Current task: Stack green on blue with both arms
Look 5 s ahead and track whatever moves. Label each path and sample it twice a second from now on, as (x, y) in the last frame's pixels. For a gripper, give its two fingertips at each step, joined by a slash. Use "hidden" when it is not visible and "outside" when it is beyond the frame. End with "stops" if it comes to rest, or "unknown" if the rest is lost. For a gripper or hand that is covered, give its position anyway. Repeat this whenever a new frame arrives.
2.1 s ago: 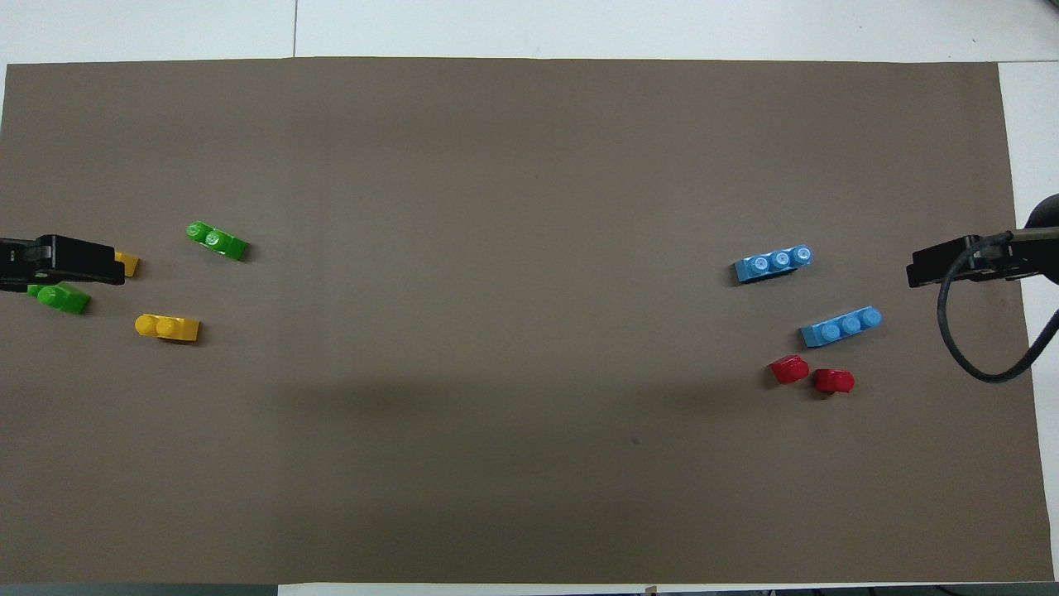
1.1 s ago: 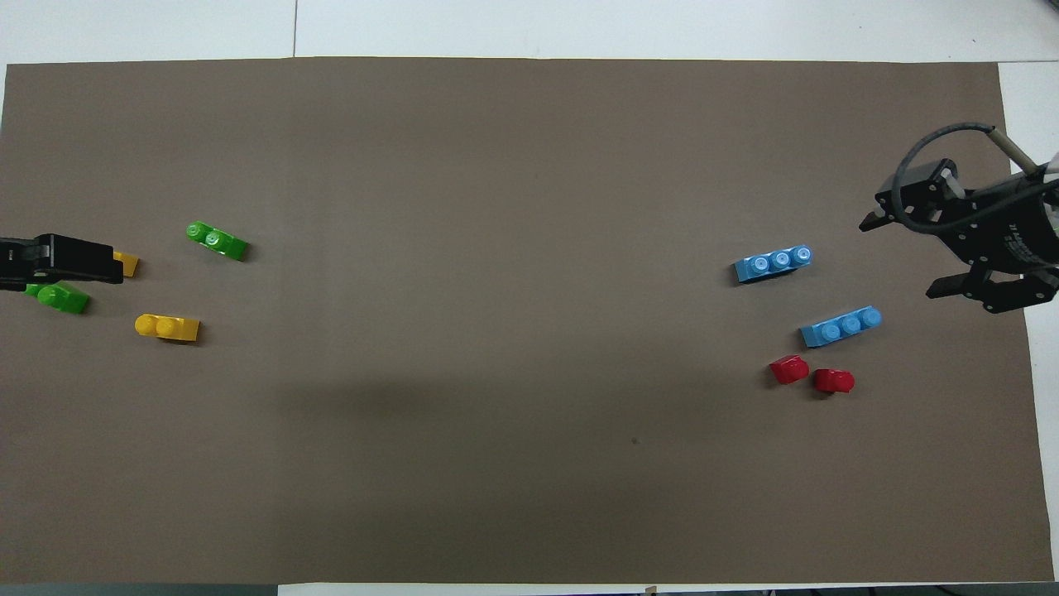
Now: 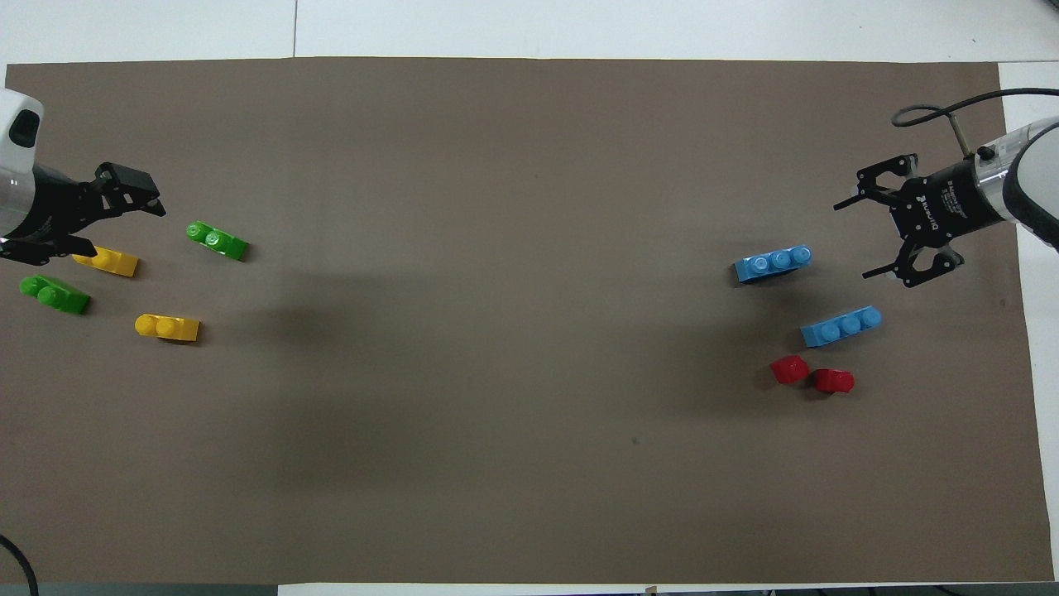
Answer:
green toy brick: (217, 242) (217, 242) (217, 242) (217, 242) (217, 242) (220, 231) (213, 226) (214, 232) (221, 244) (244, 254) (340, 277)
blue toy brick: (773, 263) (773, 263) (773, 263) (773, 263) (773, 263) (774, 266) (779, 271) (689, 254) (520, 252) (466, 303) (482, 309)
robot's left gripper: (153, 207)/(89, 245) (169, 189)/(129, 243) (188, 186)/(162, 241) (204, 187)/(183, 241) (209, 196)/(190, 246) (206, 211)/(199, 231) (201, 206)/(193, 226) (196, 212)/(187, 235) (199, 225)/(193, 252) (216, 239)/(216, 268) (315, 268)/(320, 294)
robot's right gripper: (865, 271)/(838, 209) (843, 262)/(826, 202) (821, 279)/(805, 221) (814, 287)/(797, 231) (792, 286)/(776, 232) (787, 274)/(779, 249) (789, 272)/(782, 253) (725, 235)/(719, 213) (526, 266)/(525, 241) (485, 318)/(485, 295) (500, 321)/(501, 300)

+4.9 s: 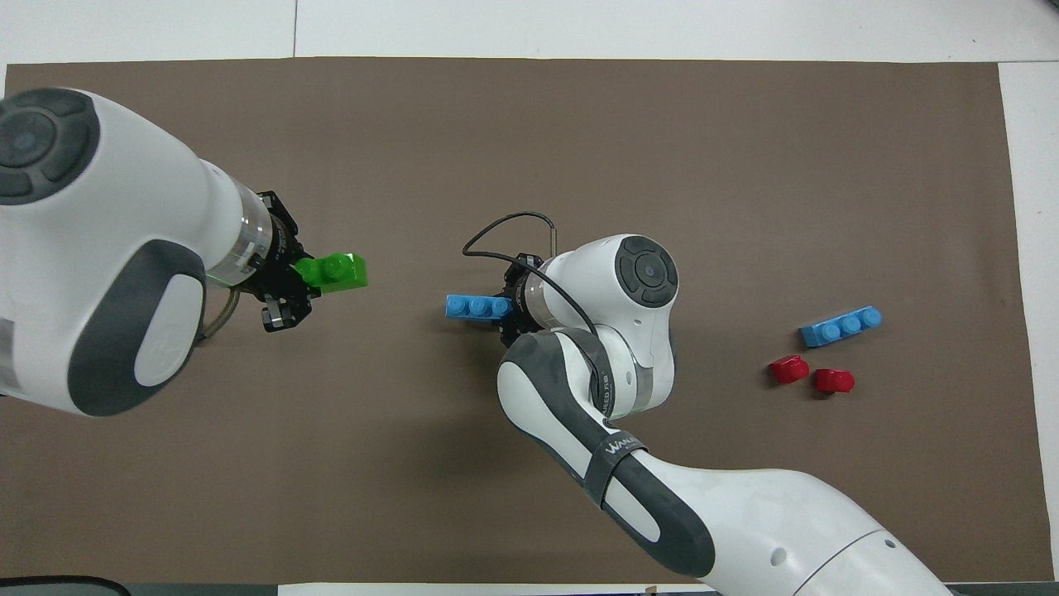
green toy brick: (328, 273) (406, 300) (448, 314) (474, 321) (475, 320) (472, 309) stops
robot's left gripper: (304, 263)/(309, 290) (388, 294)/(394, 318) (432, 307)/(438, 330) (453, 315)/(458, 337) (453, 312)/(458, 334) (449, 300)/(454, 322) (452, 300)/(456, 322) (441, 278)/(449, 333) (399, 254)/(403, 318) (305, 219)/(292, 284) (227, 192)/(178, 243)
robot's right gripper: (497, 320)/(499, 299) (507, 322)/(508, 302) (506, 322)/(507, 301) (506, 322)/(507, 301) (506, 322)/(507, 301) (507, 322)/(507, 301) (509, 324)/(509, 300) (525, 333)/(527, 276) (619, 304)/(612, 247) (798, 291)/(754, 240) (946, 292)/(865, 269)

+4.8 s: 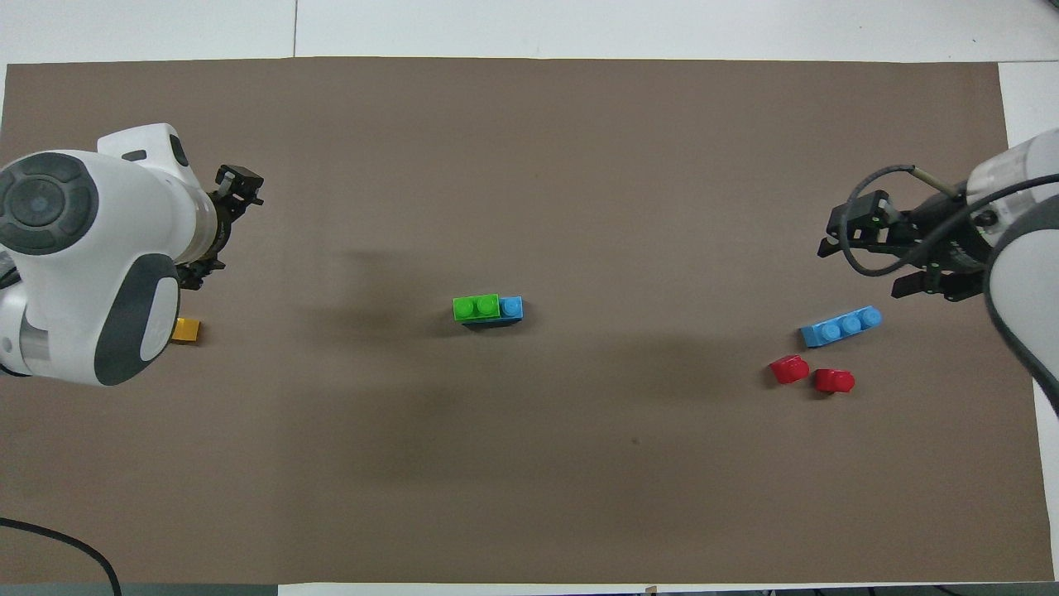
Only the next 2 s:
robot's left gripper: (250, 199)/(216, 258) (193, 191)/(124, 225) (133, 217)/(46, 231) (128, 236)/(36, 243) (127, 233)/(35, 239)
robot's right gripper: (892, 287)/(824, 250) (1006, 278)/(913, 273) (1008, 268)/(915, 265) stops

